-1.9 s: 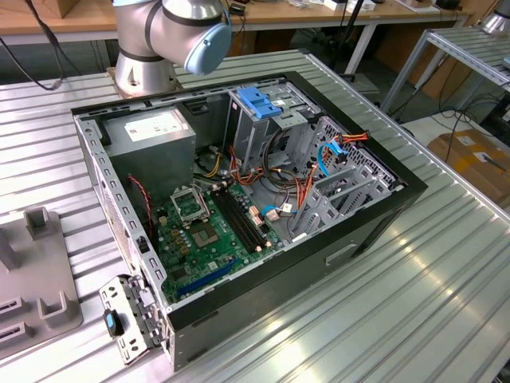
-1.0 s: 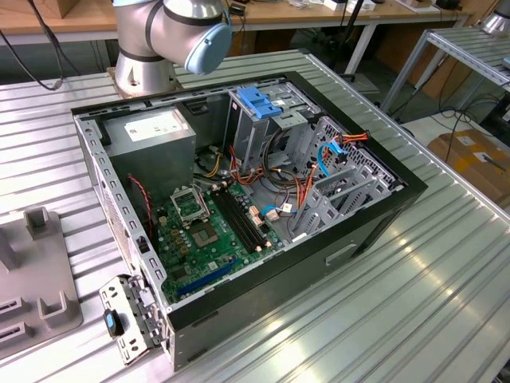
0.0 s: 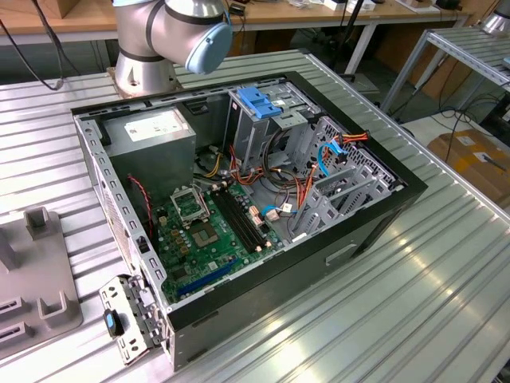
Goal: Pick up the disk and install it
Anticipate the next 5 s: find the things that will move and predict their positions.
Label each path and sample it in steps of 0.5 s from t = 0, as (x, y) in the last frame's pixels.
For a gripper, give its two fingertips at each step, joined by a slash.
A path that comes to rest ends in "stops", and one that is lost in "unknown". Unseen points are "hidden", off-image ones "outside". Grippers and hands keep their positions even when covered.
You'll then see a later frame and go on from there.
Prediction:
hard drive in blue caddy: hidden (2, 144) (1, 144) (0, 142) hidden hidden (2, 129) (7, 113) (11, 101) (15, 91) (19, 81)

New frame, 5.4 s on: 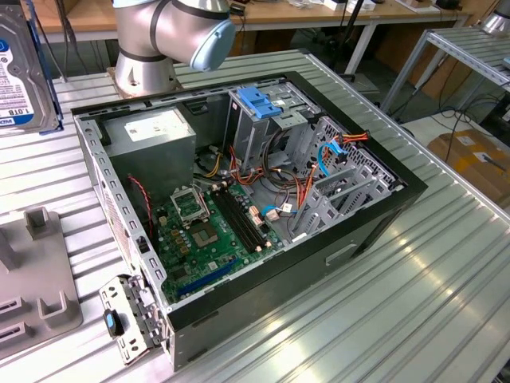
hard drive in blue caddy: (22, 73) (26, 70) (31, 69) (38, 67) (48, 66) (67, 64) (88, 61) (105, 60) (124, 58) (145, 55) (165, 53)
black two-finger gripper: outside outside outside (16, 33)/(15, 23) (33, 33)/(32, 22) (60, 31)/(57, 21) (87, 30)/(84, 20) (104, 29)/(101, 19) (126, 28)/(122, 18) (149, 26)/(144, 17) (169, 25)/(164, 16)

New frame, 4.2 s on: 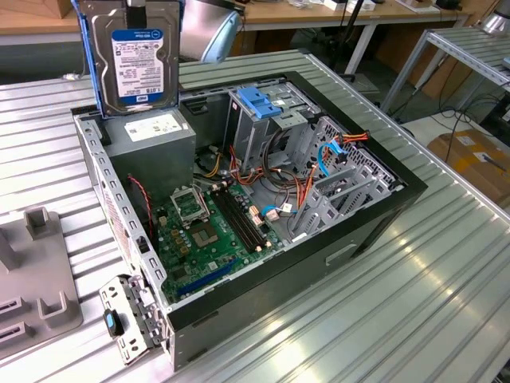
hard drive in blue caddy: (134, 57) (153, 54) (172, 52) (190, 50) (208, 49) (225, 47) (243, 46) (261, 44) (269, 44) stops
black two-finger gripper: (137, 27)/(132, 18) (157, 26)/(152, 16) (177, 25)/(172, 15) (196, 24)/(190, 14) (215, 22)/(209, 13) (234, 21)/(228, 13) (253, 20)/(247, 12) (273, 19)/(266, 11) (282, 19)/(275, 11) stops

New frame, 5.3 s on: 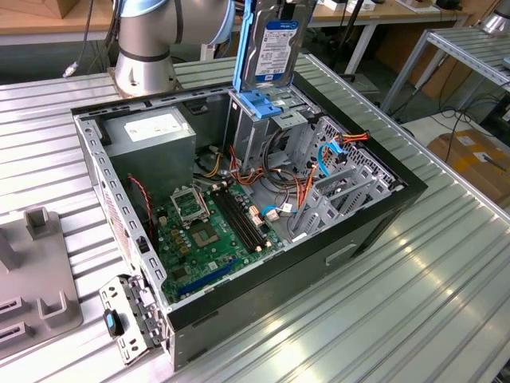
hard drive in blue caddy: (273, 43) (275, 45) (279, 48) (284, 52) (288, 55) (292, 58) (297, 63) (302, 67) (307, 72) (312, 77) (316, 80)
black two-finger gripper: (285, 19)/(278, 11) (288, 20)/(280, 12) (292, 23)/(285, 15) (298, 28)/(291, 20) (302, 31)/(295, 23) (307, 35)/(299, 27) (312, 40)/(304, 31) (317, 44)/(309, 36) (323, 49)/(315, 40) (328, 53)/(320, 45) (332, 57)/(324, 49)

